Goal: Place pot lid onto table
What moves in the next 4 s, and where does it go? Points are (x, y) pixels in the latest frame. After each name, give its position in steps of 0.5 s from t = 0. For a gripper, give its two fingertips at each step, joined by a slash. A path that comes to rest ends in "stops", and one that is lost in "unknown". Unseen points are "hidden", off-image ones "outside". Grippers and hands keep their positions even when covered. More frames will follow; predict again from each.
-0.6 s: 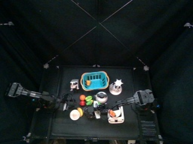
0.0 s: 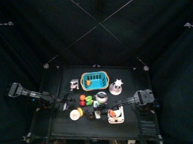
dark transparent pot lid: (90, 112) (91, 110) (93, 108) (97, 104) (94, 101) (90, 99) stops
orange toy fruit: (82, 97) (82, 97) (82, 97) (82, 97) (82, 97) (82, 97) (82, 97) (80, 98) (76, 99)
robot's right gripper: (90, 115)/(90, 110) (90, 114)/(90, 109) (92, 112)/(91, 107) (97, 106)/(97, 101) (95, 104)/(95, 99) (89, 101)/(89, 96) (88, 100)/(89, 95) (88, 100)/(89, 94) (92, 101)/(93, 94)

